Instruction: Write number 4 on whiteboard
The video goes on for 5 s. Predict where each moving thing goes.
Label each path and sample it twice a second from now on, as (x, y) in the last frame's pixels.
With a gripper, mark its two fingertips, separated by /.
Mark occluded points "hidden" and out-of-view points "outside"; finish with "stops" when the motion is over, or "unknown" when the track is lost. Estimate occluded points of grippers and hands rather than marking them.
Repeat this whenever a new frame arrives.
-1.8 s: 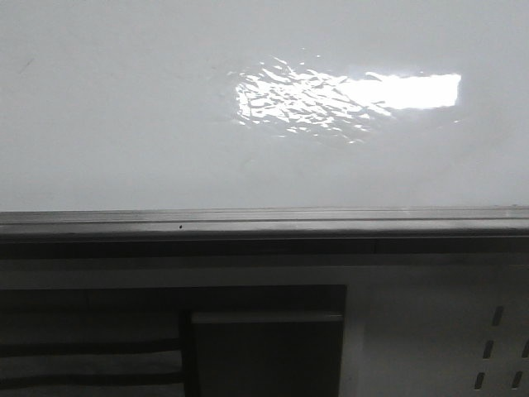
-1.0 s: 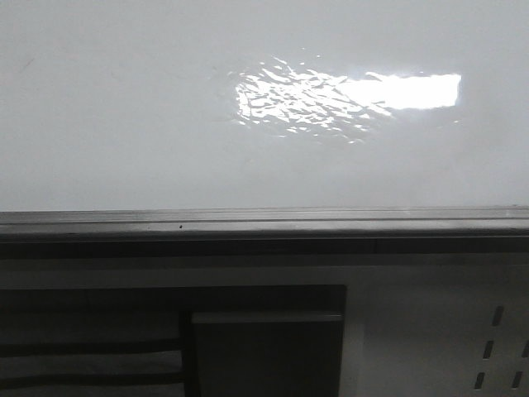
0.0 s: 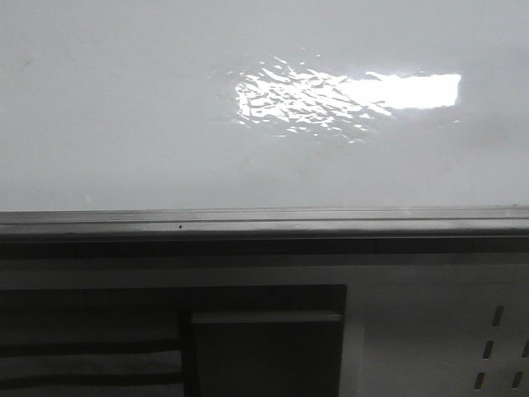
white marker with taped red magnet: hidden hidden hidden hidden hidden hidden hidden hidden (45, 15) (102, 6) (166, 1)

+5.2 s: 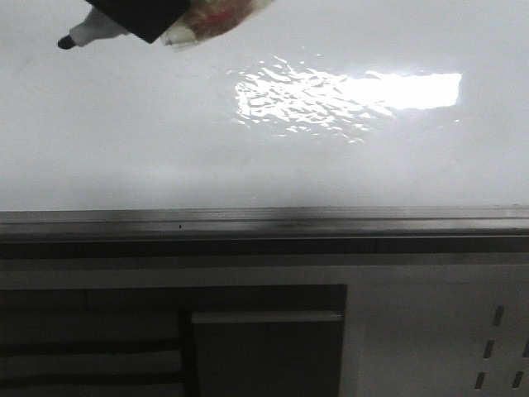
white marker with taped red magnet: (184, 2) (189, 1) (209, 7) (403, 2) (475, 1) (402, 9) (324, 51) (321, 96) (334, 113) (346, 48) (356, 0)
robot's right gripper: outside outside outside outside outside outside (335, 12)/(348, 13) (373, 58)/(385, 59) (349, 20)/(361, 21) (359, 9)/(370, 10) outside

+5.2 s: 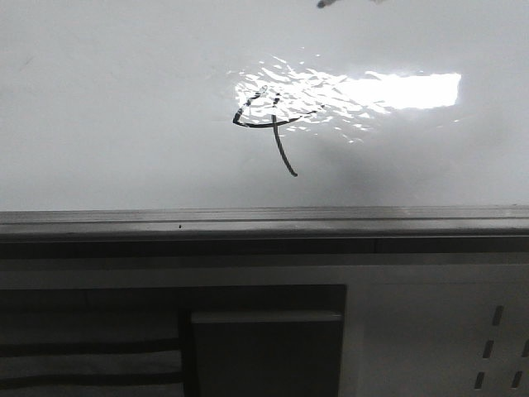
white marker with taped red magnet: (360, 0) (293, 0) (264, 2) (266, 2) (266, 2) (266, 2) (266, 2) (234, 11) (85, 47) (11, 42) (8, 46)
robot's left gripper: outside outside outside outside/(264, 27) outside outside outside (234, 2)/(236, 9) (41, 57)/(51, 63) outside outside/(9, 76)

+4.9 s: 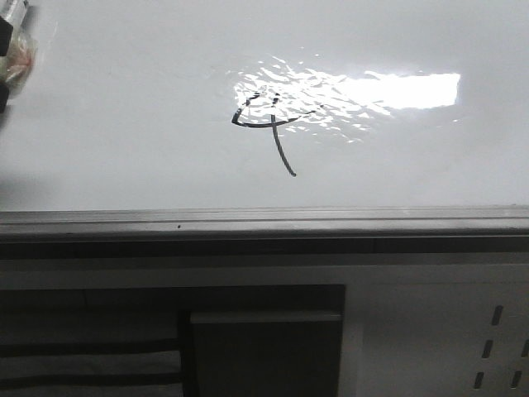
robot's left gripper: outside/(6, 70) outside/(16, 78) outside outside stops

